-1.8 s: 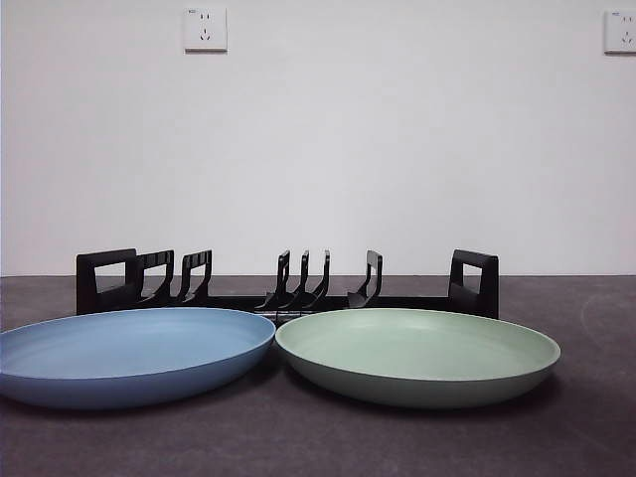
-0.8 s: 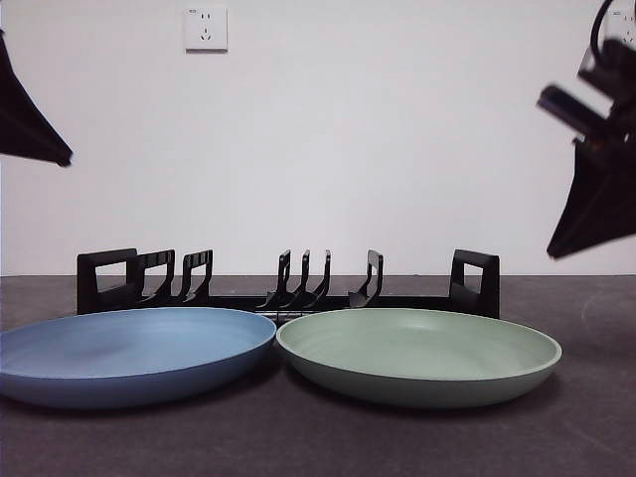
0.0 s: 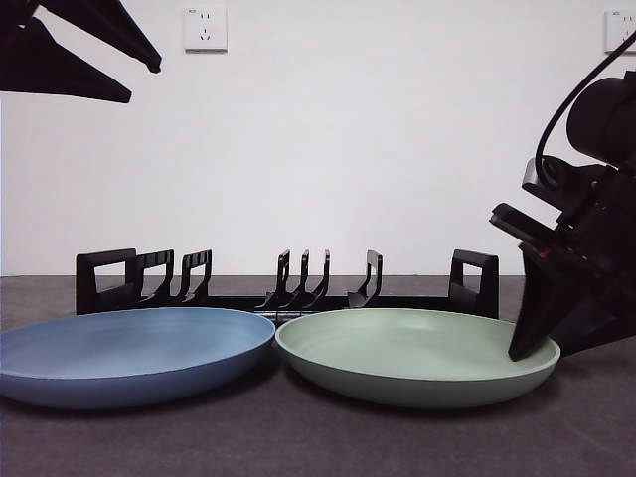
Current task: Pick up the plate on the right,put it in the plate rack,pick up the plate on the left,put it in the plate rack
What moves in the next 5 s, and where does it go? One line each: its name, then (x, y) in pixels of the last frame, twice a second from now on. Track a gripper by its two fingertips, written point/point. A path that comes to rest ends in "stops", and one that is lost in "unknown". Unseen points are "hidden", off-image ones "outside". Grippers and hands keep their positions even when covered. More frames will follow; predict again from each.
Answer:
green plate: (418, 356) (427, 298) (414, 218) (402, 185) (354, 142) (278, 96) (202, 109) (170, 149) (169, 205) (176, 220) (180, 225)
left gripper: (157, 68)/(128, 97) (206, 64)/(183, 85) (282, 117)/(267, 126) (327, 202)/(317, 173) (329, 159)/(320, 129) (298, 74)/(289, 65) (212, 68)/(199, 63) (175, 104)/(163, 100) (179, 166)/(166, 162) (186, 167)/(162, 174) (169, 74)/(133, 88)
right gripper: (514, 357)/(542, 361) (522, 287)/(542, 288) (510, 200)/(530, 206) (496, 164)/(518, 174) (491, 90)/(528, 109) (491, 6)/(545, 33) (494, 0)/(548, 25) (495, 0)/(549, 29) (495, 1)/(549, 29) (485, 0)/(537, 31) (396, 57)/(446, 99)

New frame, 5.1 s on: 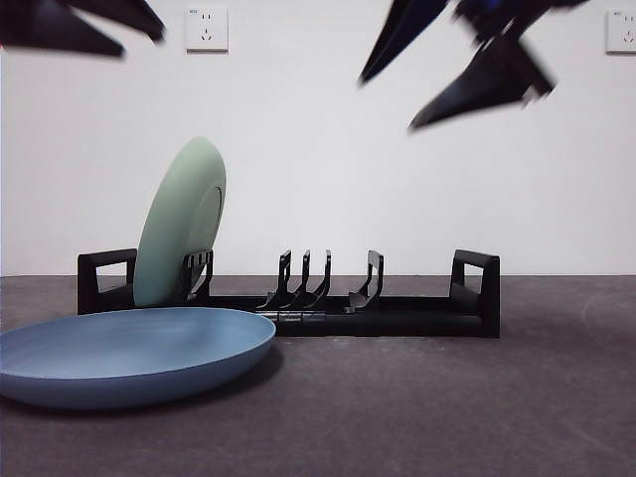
blue plate: (129, 357) (129, 355) (129, 349) (144, 313) (228, 128) (284, 122) (306, 134) (354, 117) (361, 128) (355, 171) (353, 209)
left gripper: (161, 37)/(122, 52) outside outside outside outside (304, 163)/(294, 114) (331, 141)/(325, 114) (400, 78)/(391, 67) (382, 62)/(370, 61) (371, 103)/(359, 102) (377, 144)/(364, 143)
right gripper: (362, 81)/(411, 127) (277, 257)/(325, 284) (272, 317)/(297, 328) (280, 327)/(292, 329) (353, 148)/(365, 156) (398, 128)/(410, 139) (401, 129)/(413, 143) outside outside outside outside

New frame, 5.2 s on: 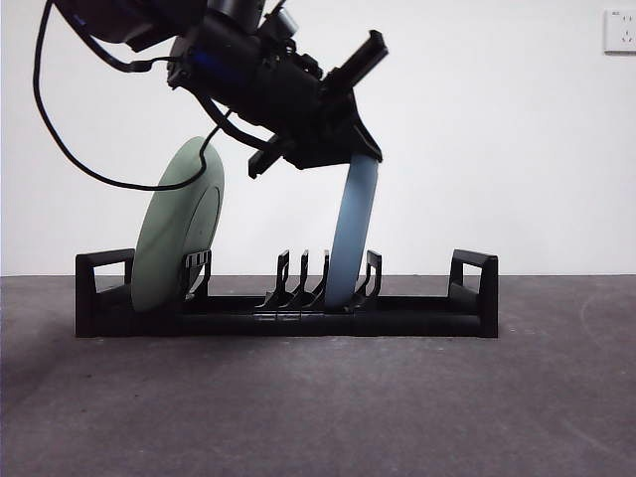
blue plate: (353, 223) (367, 229) stops
left gripper: (380, 159)/(366, 158) (399, 134)/(367, 149) (406, 80)/(359, 106) outside outside outside outside outside outside outside outside

